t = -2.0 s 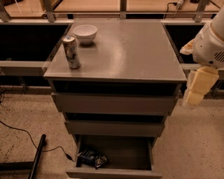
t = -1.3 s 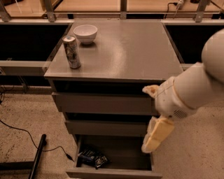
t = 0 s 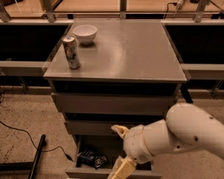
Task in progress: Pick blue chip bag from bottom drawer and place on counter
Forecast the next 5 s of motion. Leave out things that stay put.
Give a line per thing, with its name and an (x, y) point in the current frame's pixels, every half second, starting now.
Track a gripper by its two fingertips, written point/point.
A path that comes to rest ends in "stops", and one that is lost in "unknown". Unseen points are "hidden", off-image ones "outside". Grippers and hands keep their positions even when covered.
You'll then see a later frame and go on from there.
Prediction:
robot gripper: (112, 127)/(111, 178) (113, 126)/(109, 178) (114, 131)/(108, 178) (116, 135)/(105, 178) (115, 134)/(101, 178) (112, 136)/(96, 178) (106, 141)/(92, 178) (110, 138)/(90, 178) (112, 135)/(93, 173) (113, 132)/(97, 167) (111, 132)/(98, 167)

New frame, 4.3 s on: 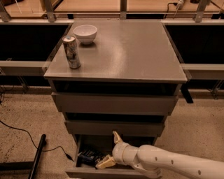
robot gripper: (114, 132)/(97, 167) (112, 132)/(98, 167) (110, 131)/(98, 166) (107, 132)/(99, 159) (105, 134)/(99, 160) (104, 135)/(99, 164) (105, 134)/(101, 169) (102, 138)/(100, 169) (99, 144)/(98, 166) (96, 149)/(96, 163) (96, 152)/(95, 162)

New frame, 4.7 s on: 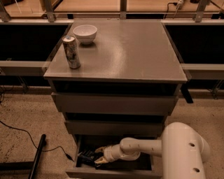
blue chip bag: (93, 157) (93, 157) (93, 157) (92, 156) (93, 156) (94, 155) (94, 155) (93, 150) (94, 149) (95, 148) (96, 151)
robot gripper: (96, 151)/(95, 162) (96, 152)/(95, 163) (96, 152)/(95, 163) (96, 152)/(96, 163) (98, 152)/(97, 162) (99, 154)/(98, 159) (99, 155)/(99, 158) (99, 150)/(100, 153) (101, 149)/(102, 153) (103, 149)/(103, 153) (103, 150)/(104, 155)

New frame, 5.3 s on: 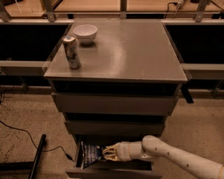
blue chip bag: (96, 154) (94, 156) (93, 156) (94, 151) (98, 144) (103, 136) (107, 125) (114, 104) (121, 83) (122, 64) (124, 46)
robot gripper: (103, 152)/(104, 157) (102, 154)/(104, 159) (101, 152)/(103, 158) (103, 146)/(106, 152) (108, 139)/(110, 145) (113, 131)/(116, 137) (118, 121)/(121, 127) (126, 99)/(129, 106) (133, 78)/(137, 85) (133, 61)/(136, 67) (134, 44)/(135, 49)

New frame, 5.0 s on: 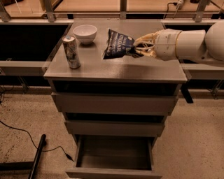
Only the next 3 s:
blue chip bag: (124, 46) (122, 45) (123, 49) (125, 62) (126, 66) stops
robot gripper: (134, 44)/(135, 49) (132, 43)/(134, 48) (132, 43)/(134, 50) (137, 22)/(135, 67) (139, 11)/(136, 68) (140, 6)/(136, 61) (141, 0)/(137, 55)

